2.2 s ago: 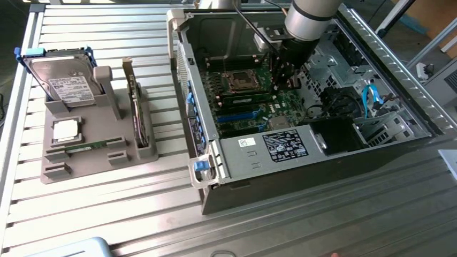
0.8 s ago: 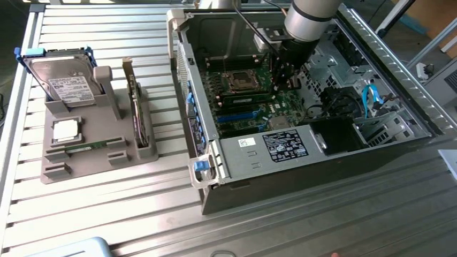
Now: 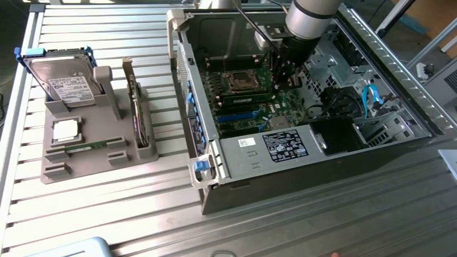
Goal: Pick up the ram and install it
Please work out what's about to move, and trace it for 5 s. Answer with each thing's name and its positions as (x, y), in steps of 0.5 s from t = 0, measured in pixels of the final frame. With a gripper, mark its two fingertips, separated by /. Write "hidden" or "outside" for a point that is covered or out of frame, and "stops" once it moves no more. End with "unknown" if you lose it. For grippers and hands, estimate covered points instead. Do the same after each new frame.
gripper: (275, 90)/(275, 90) (276, 87)/(276, 87) (276, 87)/(276, 87) (273, 88)/(273, 88) (269, 88)/(269, 88) (264, 89)/(264, 89) (261, 89)/(261, 89) (258, 89)/(258, 89) stops

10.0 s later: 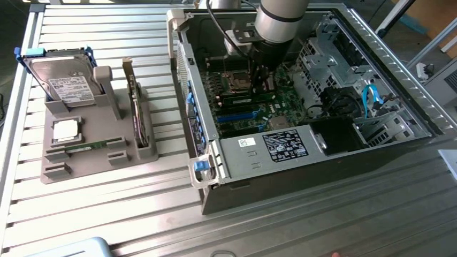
gripper: (254, 94)/(254, 94) (255, 92)/(255, 92) (255, 92)/(255, 92) (252, 92)/(252, 92) (247, 93)/(247, 93) (243, 93)/(243, 93) (241, 93)/(241, 93) (240, 93)/(240, 93) (239, 93)/(239, 93) (238, 93)/(238, 93) (235, 94)/(235, 94)

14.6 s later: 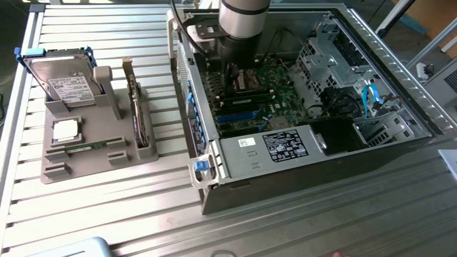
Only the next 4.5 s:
gripper: (230, 93)/(230, 93) (231, 88)/(231, 88) (232, 83)/(232, 83) (232, 82)/(232, 82) (238, 82)/(238, 82) (247, 81)/(247, 81) (258, 80)/(258, 80) (262, 79)/(262, 79) stops

